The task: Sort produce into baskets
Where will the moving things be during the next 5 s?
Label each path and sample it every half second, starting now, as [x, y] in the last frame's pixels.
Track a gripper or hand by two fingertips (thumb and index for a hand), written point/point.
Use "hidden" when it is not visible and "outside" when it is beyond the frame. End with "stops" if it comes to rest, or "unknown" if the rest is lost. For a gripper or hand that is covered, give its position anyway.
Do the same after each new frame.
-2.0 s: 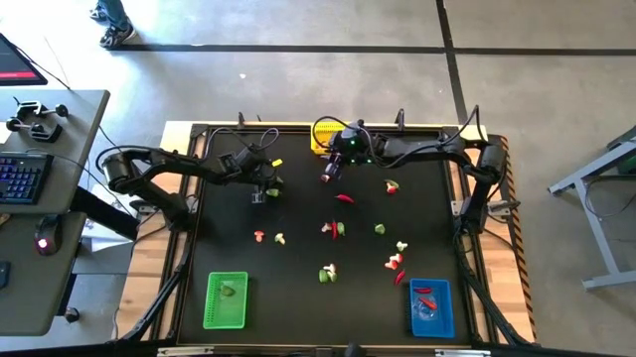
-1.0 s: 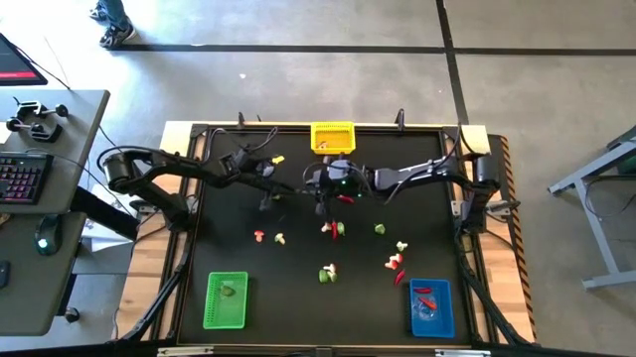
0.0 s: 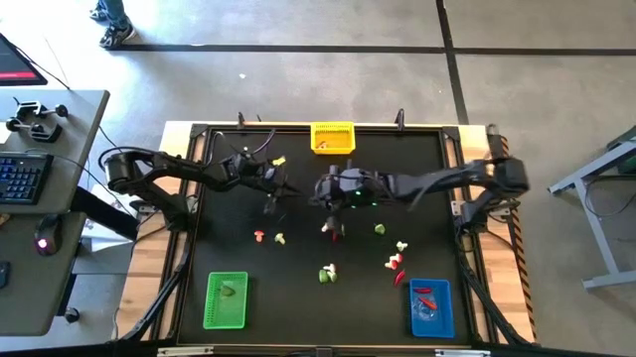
green chili pepper: [312, 201] hidden hidden hidden hidden [427, 295] stops
left gripper: [303, 193]/[301, 196] [302, 190]/[300, 195] [303, 190]/[301, 195] [304, 191]/[302, 195] [304, 190]/[302, 195] [295, 198]/[293, 203] [278, 218]/[274, 227] [264, 228]/[258, 238] [263, 230]/[256, 240] stops
right gripper: [309, 203]/[310, 199] [379, 255]/[376, 251] [407, 285]/[404, 282] [423, 297]/[419, 293] [428, 297]/[419, 290] [403, 264]/[396, 254] [377, 224]/[374, 213] [358, 220]/[357, 208] stops

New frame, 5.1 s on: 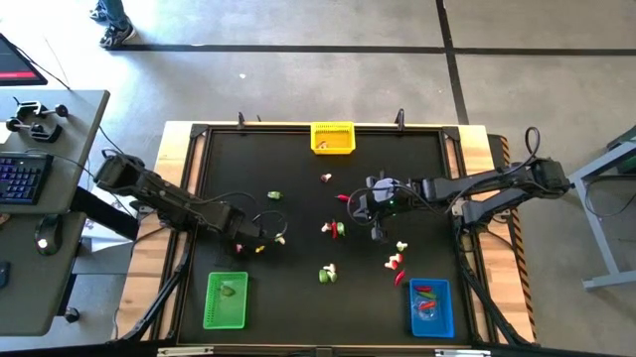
orange-capped mushroom: hidden hidden hidden [295, 206] [309, 163] [322, 143] [322, 138] stops
left gripper: [260, 233]/[255, 239] [261, 234]/[257, 239] [277, 220]/[274, 225] [293, 206]/[291, 211] [309, 160]/[309, 165] [322, 140]/[321, 145] [323, 135]/[322, 140] [320, 134]/[319, 139] [323, 137]/[322, 142] [325, 136]/[324, 142] [318, 141]/[317, 146]
right gripper: [355, 216]/[354, 205] [354, 215]/[353, 205] [353, 214]/[352, 204] [352, 213]/[352, 203] [352, 213]/[352, 203] [351, 212]/[351, 202] [351, 211]/[351, 201] [350, 211]/[350, 201] [348, 207]/[348, 199] [338, 205]/[338, 197] [320, 202]/[321, 197]
hand on the left: outside outside outside outside outside [270, 353]/[290, 339] [268, 345]/[285, 329] [266, 344]/[282, 327] [268, 347]/[285, 331] [276, 352]/[291, 338] outside

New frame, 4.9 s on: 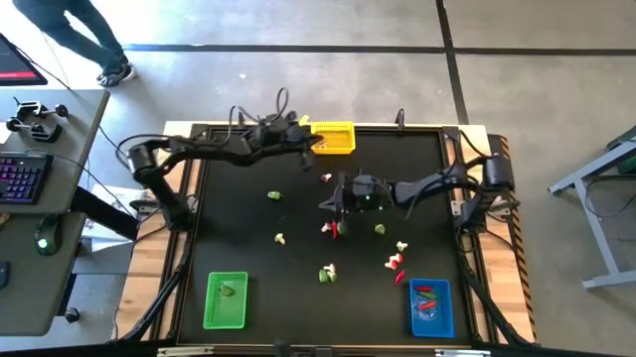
dark-capped mushroom: [326, 178] [326, 178] [326, 178] [325, 178] [322, 202] [314, 199] [318, 133] [350, 112] [338, 126] hidden hidden
left gripper: [323, 136]/[322, 141] [299, 163]/[297, 169] [293, 177]/[291, 181] stops
right gripper: [318, 207]/[320, 202] [326, 182]/[327, 174] [325, 182]/[326, 174] [324, 180]/[324, 176] [325, 202]/[321, 199] [318, 199]/[315, 195] [318, 137]/[322, 134] [349, 115]/[353, 115] [336, 129]/[341, 128] [330, 137]/[335, 134] [327, 142]/[333, 136]

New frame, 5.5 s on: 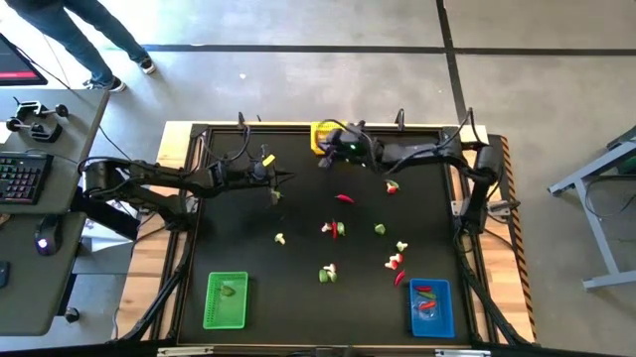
red chili pepper: [345, 198] [345, 198] [345, 198] [346, 198] [358, 215] [391, 265] [426, 308] [432, 301] stops
right gripper: [324, 146]/[331, 138] [334, 188]/[336, 179] [344, 202]/[345, 193] [344, 202]/[345, 195] [358, 218]/[356, 213] [394, 266]/[390, 262] [429, 309]/[424, 306] [434, 303]/[429, 299] [431, 301]/[423, 294] [415, 288]/[407, 281] [380, 249]/[374, 240]

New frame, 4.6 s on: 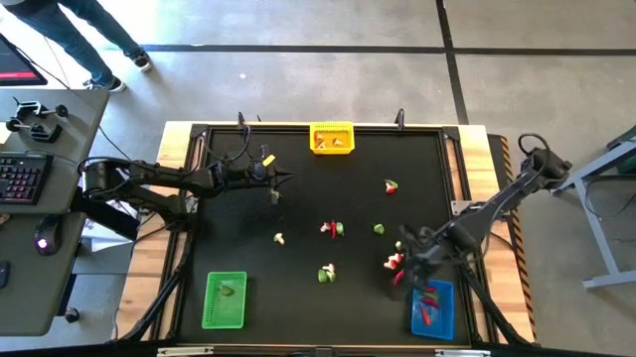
red-capped mushroom: [326, 227] [326, 227] [326, 227] [326, 226] [327, 223] [326, 223] [326, 225] [321, 218] [320, 214] [319, 212] [323, 197]
right gripper: [411, 286]/[403, 279] [373, 240]/[367, 230] [340, 230]/[341, 218] [327, 232]/[327, 220] [327, 229]/[328, 218] [326, 228]/[328, 218] [325, 228]/[327, 221] [322, 221]/[324, 215] [320, 217]/[323, 212] [320, 215]/[322, 210] [323, 200]/[326, 196]

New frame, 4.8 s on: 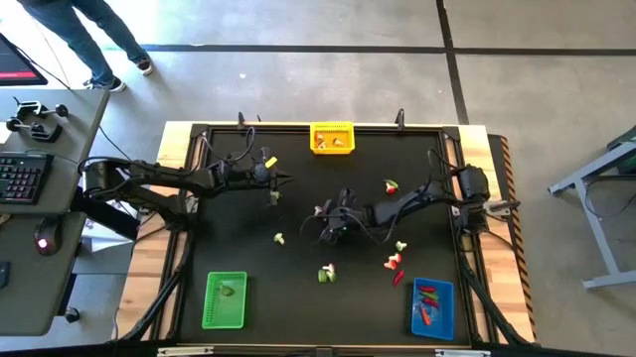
red-capped mushroom: [319, 210] [328, 178] [333, 163] [330, 154] [328, 143] [329, 140] stops
left gripper: [294, 177]/[292, 180] [294, 177]/[292, 180] [294, 177]/[292, 180] [294, 177]/[292, 180] [294, 177]/[292, 180] [294, 177]/[292, 180] [294, 177]/[292, 180] [294, 177]/[292, 181] [293, 180]/[291, 185] [291, 192]/[288, 197] [289, 198]/[286, 204]
right gripper: [319, 213]/[322, 208] [329, 181]/[333, 177] [333, 166]/[337, 163] [331, 157]/[334, 153] [328, 146]/[331, 142] [329, 143]/[332, 139] [330, 140]/[333, 135] [326, 143]/[331, 134] [327, 144]/[330, 135] [333, 170]/[336, 162] [337, 186]/[340, 178]

